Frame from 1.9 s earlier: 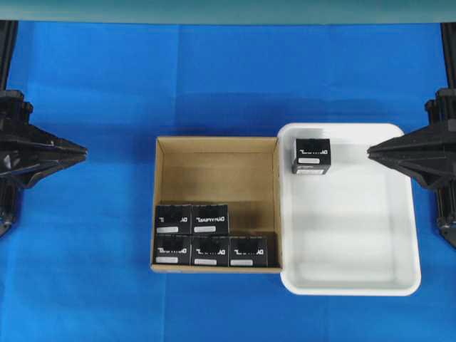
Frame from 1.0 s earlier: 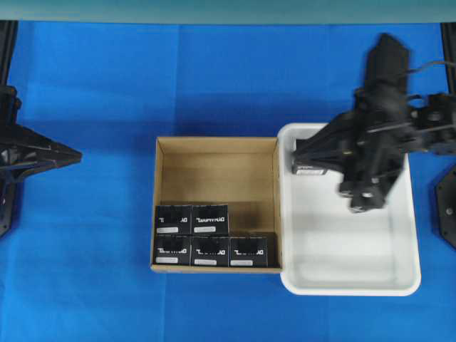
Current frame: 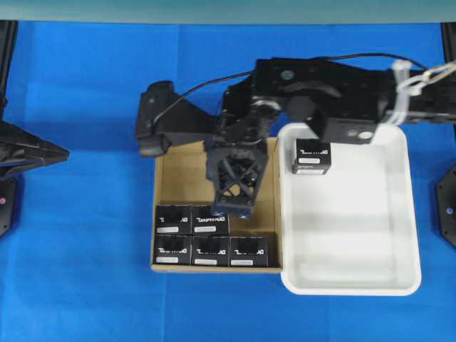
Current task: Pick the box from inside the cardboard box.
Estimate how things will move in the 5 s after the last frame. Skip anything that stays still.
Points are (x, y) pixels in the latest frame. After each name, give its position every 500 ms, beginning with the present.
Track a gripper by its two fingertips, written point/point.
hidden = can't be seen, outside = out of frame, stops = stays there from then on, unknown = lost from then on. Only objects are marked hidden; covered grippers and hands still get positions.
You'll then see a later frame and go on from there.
small black box with white label: (210, 219) (210, 219) (210, 219) (210, 219) (210, 219) (211, 218) (212, 204) (213, 190) (215, 185) (215, 183) (216, 181)
robot's right gripper: (216, 186)/(216, 185) (205, 207)/(207, 176) (203, 220)/(207, 174) (197, 235)/(200, 191) (201, 238)/(205, 194) (204, 235)/(208, 192) (206, 213)/(213, 172) (208, 197)/(214, 156) (208, 193)/(214, 153) (200, 170)/(208, 126) (223, 145)/(226, 92)

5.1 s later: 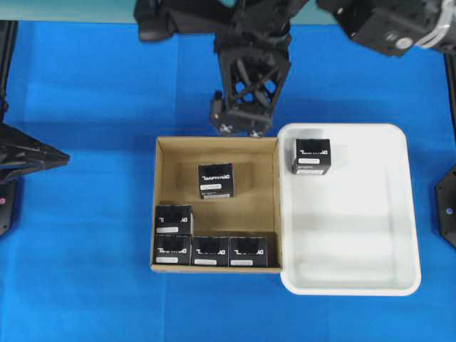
small black box with white label: (216, 181) (216, 181) (216, 181) (216, 181) (216, 181) (216, 181) (216, 181) (217, 181) (216, 166) (240, 115) (272, 84)
robot's right gripper: (221, 137)/(224, 82) (219, 119)/(223, 58) (211, 136)/(215, 80) (201, 186)/(199, 138) (206, 196)/(206, 152) (209, 202)/(208, 159) (210, 207)/(210, 165) (212, 207)/(212, 166) (208, 194)/(209, 167) (229, 132)/(232, 100) (262, 104)/(264, 68)

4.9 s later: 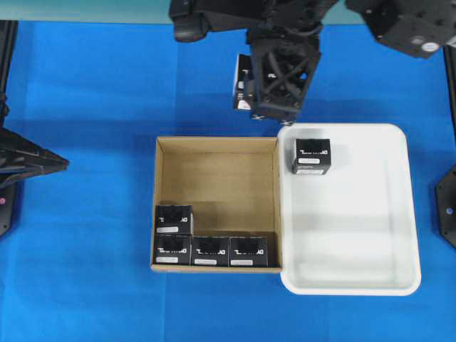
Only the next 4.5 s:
small black box with white label: (259, 83) (325, 88) (365, 107) (363, 137) (356, 150) (352, 154) (351, 156) stops
robot's right gripper: (254, 107)/(256, 71) (327, 96)/(329, 58) (360, 127)/(360, 93) (362, 156)/(358, 127) (348, 169)/(346, 142) (347, 173)/(345, 146) (343, 173)/(342, 147) (343, 182)/(342, 143) (341, 177)/(340, 135) (353, 155)/(352, 110)

